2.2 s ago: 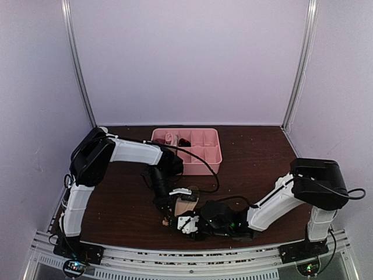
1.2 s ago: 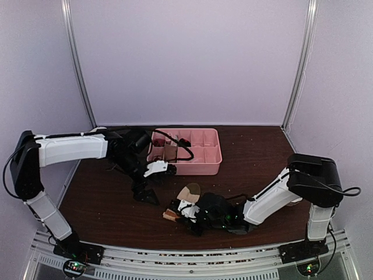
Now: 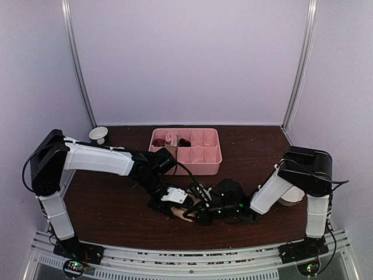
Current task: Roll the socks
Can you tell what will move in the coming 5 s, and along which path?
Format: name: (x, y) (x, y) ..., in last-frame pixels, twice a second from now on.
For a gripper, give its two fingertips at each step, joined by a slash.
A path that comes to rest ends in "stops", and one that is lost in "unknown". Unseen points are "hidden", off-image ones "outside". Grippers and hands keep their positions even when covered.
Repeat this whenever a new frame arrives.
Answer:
beige sock with olive toe: (189, 205) (192, 206) (194, 207) (195, 208) (196, 209) (197, 209) stops
robot's left gripper: (179, 208)/(174, 217) (180, 212)/(177, 217) (183, 216)/(182, 219) (183, 220)/(182, 222) (187, 221)/(187, 222) (188, 221)/(187, 222) (185, 210)/(181, 218) (184, 197)/(176, 213) (188, 202)/(182, 215) (187, 211)/(185, 217) (187, 215)/(187, 216)
robot's right gripper: (186, 216)/(187, 215) (189, 217)/(191, 215) (205, 219)/(210, 212) (223, 204)/(242, 192) (206, 236)/(215, 216) (195, 229)/(198, 215) (192, 219)/(193, 216) (191, 219)/(192, 217) (192, 218)/(193, 216) (192, 217)/(193, 216) (198, 219)/(204, 210)

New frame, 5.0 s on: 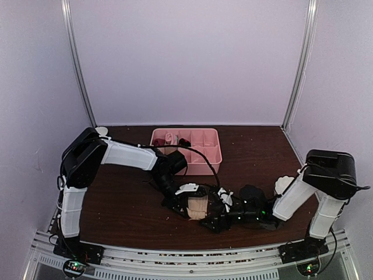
beige sock with olive toe: (198, 206) (197, 206) (195, 208) (193, 209) (190, 209) (188, 209) (190, 208) (191, 209) stops
robot's left gripper: (187, 215)/(186, 216) (185, 216)/(185, 217) (183, 219)/(183, 219) (181, 221)/(181, 221) (176, 215)/(176, 217) (157, 172)/(160, 190) (169, 189)/(163, 208) (184, 210)/(176, 222) (188, 210)/(182, 220) (187, 213)/(186, 216) (188, 213)/(186, 216)
robot's right gripper: (200, 221)/(209, 207) (219, 205)/(237, 194) (195, 230)/(205, 208) (190, 225)/(192, 216) (189, 221)/(190, 218) (192, 221)/(193, 219) (192, 220)/(193, 218) (193, 219)/(194, 218) (193, 219)/(193, 217) (193, 218)/(193, 217) (199, 217)/(207, 207)

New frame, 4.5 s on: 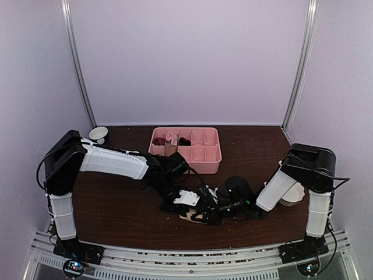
beige sock with olive toe: (192, 211) (192, 212) (190, 213) (187, 214) (186, 213) (185, 213) (185, 212) (186, 210) stops
robot's left gripper: (188, 213)/(186, 216) (187, 214)/(185, 217) (180, 219)/(178, 221) (180, 216)/(180, 217) (180, 216)/(180, 217) (179, 214)/(178, 219) (169, 185)/(167, 203) (160, 176)/(161, 196) (160, 185)/(157, 207) (180, 203)/(173, 218) (182, 206)/(178, 215)
robot's right gripper: (193, 218)/(194, 217) (200, 217)/(209, 205) (224, 194)/(241, 187) (211, 224)/(226, 208) (187, 228)/(192, 215) (186, 219)/(187, 216) (188, 217)/(189, 216) (190, 214)/(190, 214) (186, 212)/(186, 212) stops

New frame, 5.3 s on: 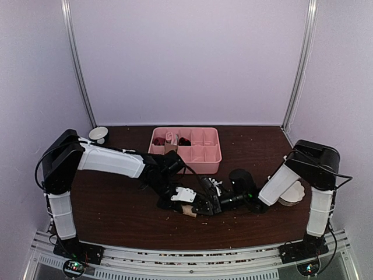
beige sock with olive toe: (185, 208) (180, 211) (178, 212) (178, 212) (177, 211) (175, 208) (174, 206) (174, 211) (174, 218) (171, 214) (172, 210)
robot's left gripper: (183, 208)/(182, 212) (175, 214)/(174, 216) (175, 214)/(174, 216) (176, 216)/(176, 218) (175, 210)/(169, 222) (173, 195)/(167, 214) (173, 205)/(172, 209) (175, 213)/(174, 216) (177, 217)/(173, 223) (173, 198)/(169, 217) (172, 187)/(166, 210)
robot's right gripper: (194, 211)/(198, 210) (220, 194)/(237, 190) (198, 232)/(207, 216) (180, 226)/(182, 214) (178, 220)/(179, 215) (178, 220)/(180, 217) (188, 223)/(190, 219) (186, 228)/(188, 218) (177, 218)/(179, 212) (173, 215)/(173, 214) (179, 209)/(180, 209)

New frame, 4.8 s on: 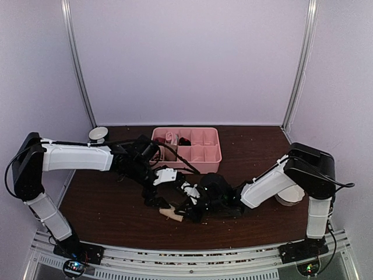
beige sock with olive toe: (171, 213) (173, 206) (173, 207) (174, 203) (175, 179) (168, 175) (168, 186) (168, 192) (168, 194) (167, 195) (168, 191)
robot's left gripper: (174, 185)/(170, 207) (171, 197)/(164, 215) (175, 198)/(170, 211) (174, 204)/(173, 206) (171, 163)/(170, 165) (168, 173)/(166, 173) (167, 187)/(165, 187) (169, 193)/(167, 193) (169, 196)/(168, 196) (169, 196)/(167, 196) (171, 191)/(167, 193)
robot's right gripper: (178, 212)/(178, 211) (180, 206)/(180, 206) (180, 207)/(181, 207) (183, 206)/(185, 205) (214, 176)/(232, 169) (194, 180)/(209, 159) (188, 191)/(195, 161) (190, 198)/(183, 178) (181, 195)/(174, 177) (178, 195)/(173, 185) (178, 190)/(177, 186)

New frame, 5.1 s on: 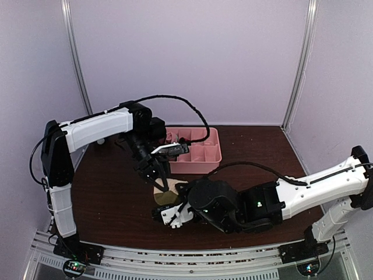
beige sock with olive toe: (168, 190) (167, 177) (166, 171) (168, 170) (170, 169) (170, 167) (170, 166) (170, 163) (169, 161) (167, 159) (170, 154)
robot's left gripper: (171, 190)/(167, 192) (177, 174)/(164, 182) (179, 169)/(164, 179) (176, 170)/(166, 183) (175, 172)/(169, 179) (170, 175)/(169, 177) (171, 173)/(170, 175) (168, 173)/(166, 174) (173, 162)/(166, 165) (169, 161)/(169, 161) (173, 152)/(173, 152)
robot's right gripper: (178, 189)/(178, 185) (178, 184)/(179, 180) (179, 180)/(181, 175) (177, 176)/(179, 172) (175, 177)/(177, 173) (173, 177)/(178, 170) (171, 174)/(177, 167) (169, 169)/(170, 168) (176, 165)/(177, 163) (171, 163)/(173, 161) (188, 167)/(212, 154)

